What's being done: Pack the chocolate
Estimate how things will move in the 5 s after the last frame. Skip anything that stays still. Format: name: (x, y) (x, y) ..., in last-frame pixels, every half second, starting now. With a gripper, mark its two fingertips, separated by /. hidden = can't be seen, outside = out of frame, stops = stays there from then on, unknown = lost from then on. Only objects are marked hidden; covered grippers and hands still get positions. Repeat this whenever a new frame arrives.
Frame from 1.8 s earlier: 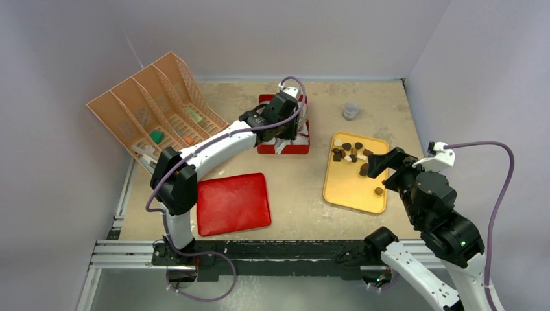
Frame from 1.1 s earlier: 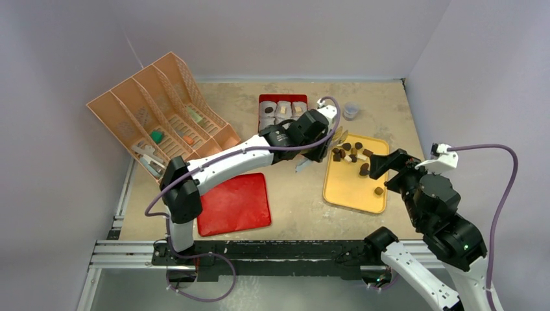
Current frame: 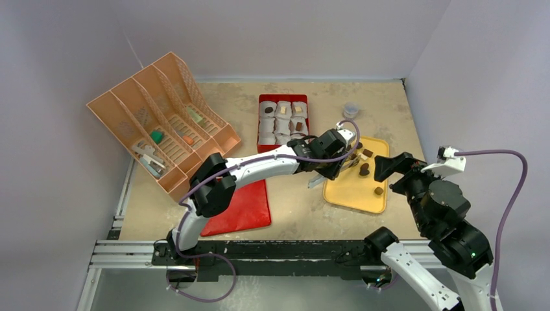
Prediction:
metal tongs: (333, 172) (334, 174) (333, 170) (312, 143) (288, 137) (278, 137) (278, 139) (278, 139) (278, 139) (278, 138) (294, 139)
robot's left gripper: (330, 170)/(337, 175) (331, 173)/(338, 178) (329, 169)/(336, 173) (312, 142)/(320, 144) (277, 130)/(285, 131) (271, 134)/(279, 135) (272, 137)/(280, 137) (273, 138)/(281, 139) (274, 138)/(282, 138) (274, 136)/(283, 137) (286, 130)/(295, 131)
robot's right gripper: (378, 155)/(405, 164) (380, 155)/(407, 163) (374, 156)/(401, 163) (364, 157)/(390, 162) (360, 156)/(387, 160) (360, 155)/(388, 159) (361, 154)/(389, 158) (362, 154)/(390, 157) stops

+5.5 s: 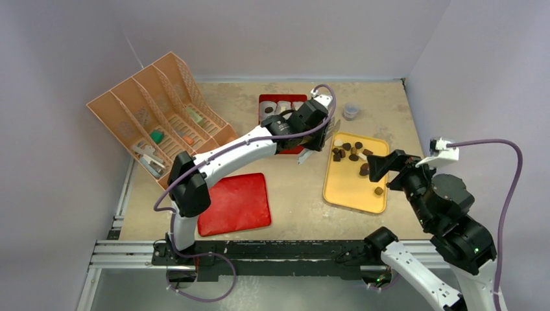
metal tongs: (319, 143) (339, 163) (340, 174) (339, 179) (339, 179) (339, 178) (336, 174) (318, 154) (291, 138) (267, 135) (266, 140)
dark oval chocolate: (364, 169) (364, 169) (364, 169) (364, 168) (363, 167) (363, 166) (363, 163) (339, 135) (321, 116) hidden hidden
robot's left gripper: (315, 142)/(323, 145) (337, 162)/(344, 166) (336, 173)/(342, 179) (335, 179)/(341, 185) (336, 179)/(343, 185) (336, 178)/(342, 183) (332, 175)/(338, 180) (323, 161)/(330, 165) (286, 128)/(294, 129) (262, 129)/(270, 129) (259, 138)/(267, 139)
robot's right gripper: (370, 154)/(398, 158) (380, 153)/(408, 159) (382, 153)/(410, 159) (384, 154)/(413, 160) (385, 154)/(413, 160) (384, 155)/(413, 160) (378, 157)/(406, 163) (372, 158)/(399, 164) (369, 159)/(396, 164) stops

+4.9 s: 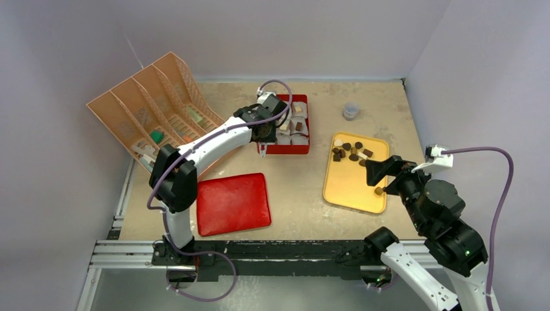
metal tongs: (266, 140) (266, 142) (266, 142) (266, 140) (272, 137) (304, 144) (320, 160) (323, 169) stops
robot's left gripper: (259, 138)/(267, 138) (260, 141)/(267, 141) (260, 141)/(268, 142) (259, 140)/(268, 141) (269, 129)/(277, 130) (305, 142)/(313, 145) (317, 163)/(324, 166) (321, 168)/(329, 171) (318, 169)/(326, 173) (320, 170)/(328, 174) (326, 176)/(334, 180)

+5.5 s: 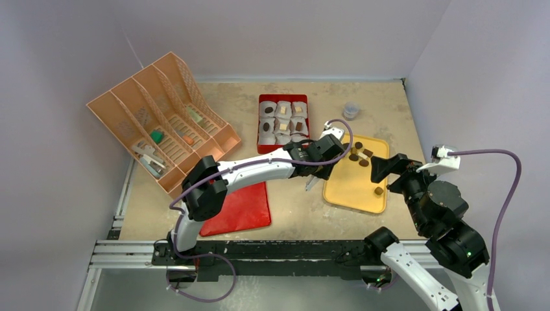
metal tongs: (324, 171) (323, 170) (325, 173) (326, 174) (323, 175) (315, 171) (304, 164) (292, 157) stops
robot's left gripper: (319, 168)/(327, 172) (317, 168)/(326, 172) (318, 172)/(327, 176) (320, 170)/(329, 175) (320, 171)/(327, 175) (316, 171)/(323, 175) (303, 155)/(311, 157) (287, 153)/(295, 154) stops

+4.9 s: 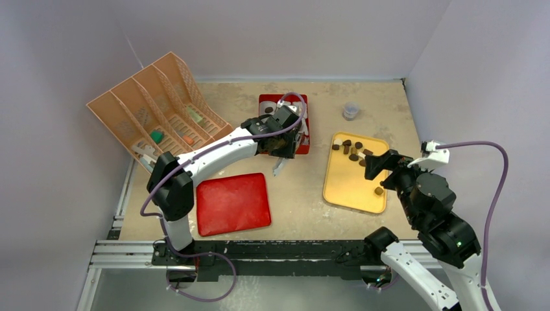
metal tongs: (289, 155) (296, 148) (304, 139) (316, 144) (325, 156) (330, 162) (329, 163) (324, 164) (316, 159) (302, 149) (285, 149)
brown chocolate piece: (346, 149) (346, 149) (346, 149) (346, 149) (346, 149) (346, 149) (345, 150) (340, 150) (331, 142) (322, 130) hidden
robot's left gripper: (284, 155)/(293, 156) (285, 153)/(293, 155) (294, 139)/(302, 141) (313, 145)/(320, 148) (321, 159)/(328, 163) (325, 164)/(332, 167) (326, 163)/(332, 167) (321, 163)/(327, 166) (313, 158)/(319, 161) (297, 147)/(304, 149) (280, 147)/(287, 148)

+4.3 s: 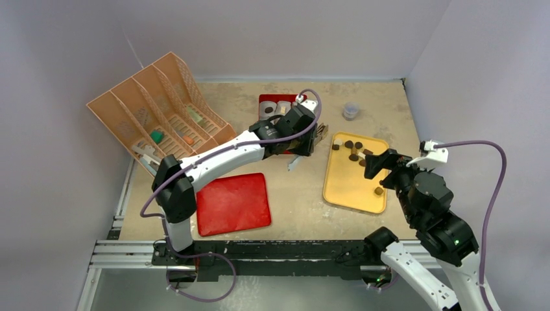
metal tongs: (308, 149) (290, 149) (279, 152) (277, 154) (277, 155) (276, 155) (276, 155) (288, 144) (313, 147) (326, 160) (332, 166)
robot's left gripper: (305, 148)/(312, 150) (283, 146)/(290, 147) (276, 150)/(283, 151) (274, 152)/(281, 153) (274, 152)/(281, 153) (273, 153)/(280, 154) (273, 153)/(281, 154) (286, 142)/(293, 143) (317, 151)/(324, 154) (326, 161)/(332, 164) (336, 167)/(342, 171)

